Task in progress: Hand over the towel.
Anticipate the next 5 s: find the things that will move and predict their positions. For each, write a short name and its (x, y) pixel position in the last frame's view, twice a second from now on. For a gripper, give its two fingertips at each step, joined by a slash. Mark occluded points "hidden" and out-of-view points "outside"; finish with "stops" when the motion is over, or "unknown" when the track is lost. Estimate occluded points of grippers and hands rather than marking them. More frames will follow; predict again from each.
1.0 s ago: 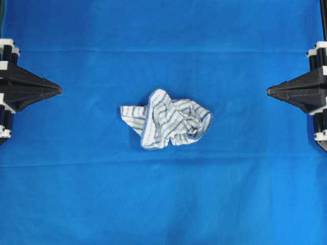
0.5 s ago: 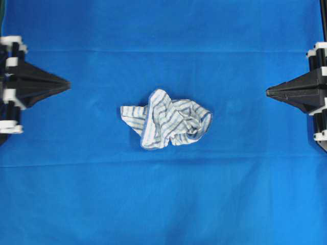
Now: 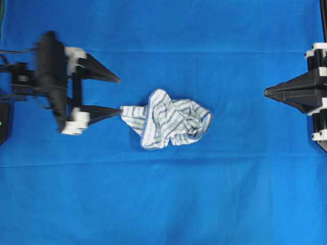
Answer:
blue-striped white towel: (168, 120) (168, 120) (169, 120) (176, 120) (170, 93) (164, 90) (161, 88) (145, 87) (144, 87) (144, 87) (152, 86)
left black gripper: (120, 80)/(123, 111) (148, 99)/(151, 125) (152, 107)/(154, 130) (156, 110)/(157, 113) (154, 78)/(155, 88) (151, 73)/(152, 84) (151, 71)/(152, 83) (151, 68)/(152, 80) (150, 67)/(151, 80) (149, 66)/(150, 81) (136, 61)/(137, 83)
right black gripper: (264, 91)/(264, 94) (257, 94)/(257, 97) (254, 92)/(254, 95) (255, 92)/(255, 95) (255, 85)/(255, 88) (238, 84)/(238, 93) (190, 76)/(188, 107) (152, 75)/(150, 110) (148, 77)/(147, 102) (145, 80)/(144, 94) (152, 81)/(152, 89)

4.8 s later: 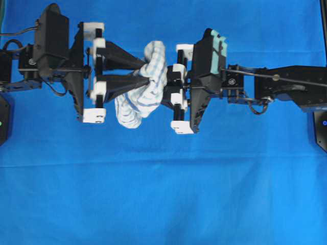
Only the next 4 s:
blue-striped white towel: (143, 87) (165, 84) (168, 85) (164, 99) (158, 102) (150, 101) (147, 101) stops
left black gripper: (149, 65)/(150, 81) (115, 54)/(116, 86) (104, 50)/(105, 89) (104, 51)/(105, 89) (104, 52)/(105, 90) (104, 53)/(104, 91) (104, 54)/(105, 91) (94, 56)/(94, 92) (78, 57)/(77, 94)
right black gripper: (143, 81)/(143, 89) (167, 82)/(167, 90) (170, 84)/(169, 91) (161, 98)/(160, 104) (166, 95)/(164, 107) (174, 88)/(170, 107) (190, 71)/(187, 96) (217, 57)/(214, 85) (236, 57)/(235, 86)

